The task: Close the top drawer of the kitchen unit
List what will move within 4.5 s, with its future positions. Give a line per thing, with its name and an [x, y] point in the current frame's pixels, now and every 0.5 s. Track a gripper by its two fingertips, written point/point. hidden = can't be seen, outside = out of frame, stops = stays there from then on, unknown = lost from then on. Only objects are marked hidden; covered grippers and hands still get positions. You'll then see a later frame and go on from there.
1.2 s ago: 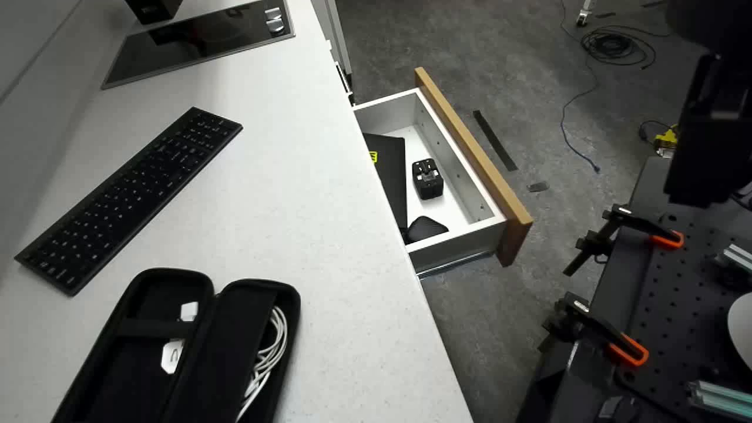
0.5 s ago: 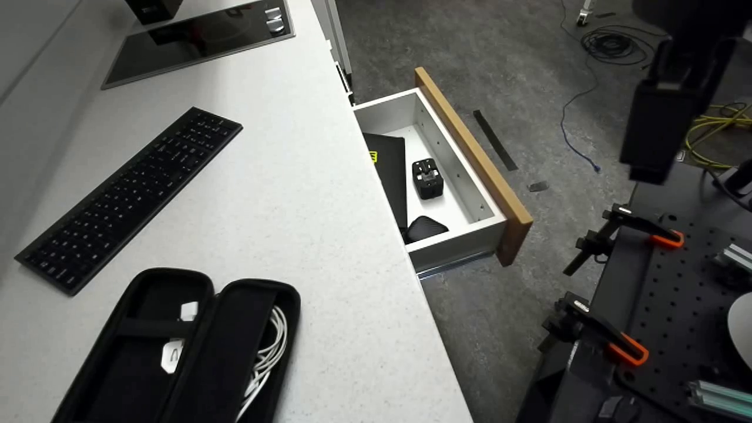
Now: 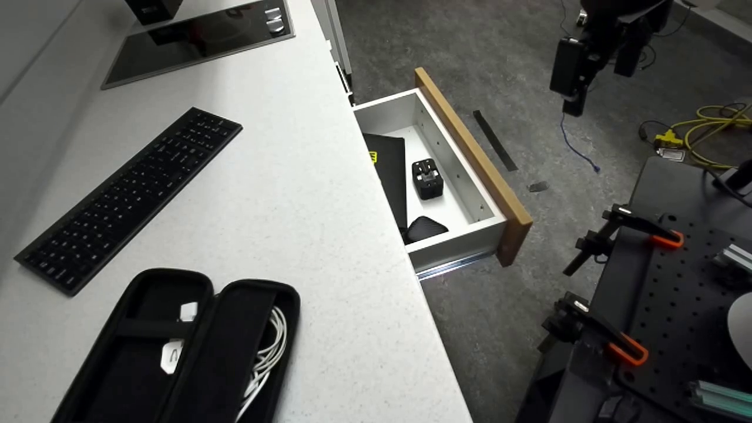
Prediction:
white drawer with wooden front: [437, 172] [437, 172] [437, 172] [436, 172] [435, 172] [395, 184] [362, 193] [357, 194] [349, 196] [344, 197]
black travel adapter: [428, 179] [428, 179] [428, 179] [427, 179] [427, 179] [404, 186] hidden hidden hidden hidden
black laptop with yellow sticker: [378, 186] [378, 186] [378, 186] [378, 186] [377, 186] [356, 193] hidden hidden hidden hidden
small black pouch: [425, 231] [425, 231] [425, 231] [425, 231] [424, 231] [401, 239] hidden hidden hidden hidden
robot gripper: [572, 114]/[624, 74] [562, 123]/[613, 91] [545, 123]/[597, 95] [503, 127]/[552, 110] [462, 137]/[508, 128] [418, 144]/[463, 140] [386, 150]/[430, 147] [382, 148]/[425, 145] [372, 142]/[415, 138] [367, 139]/[409, 134]

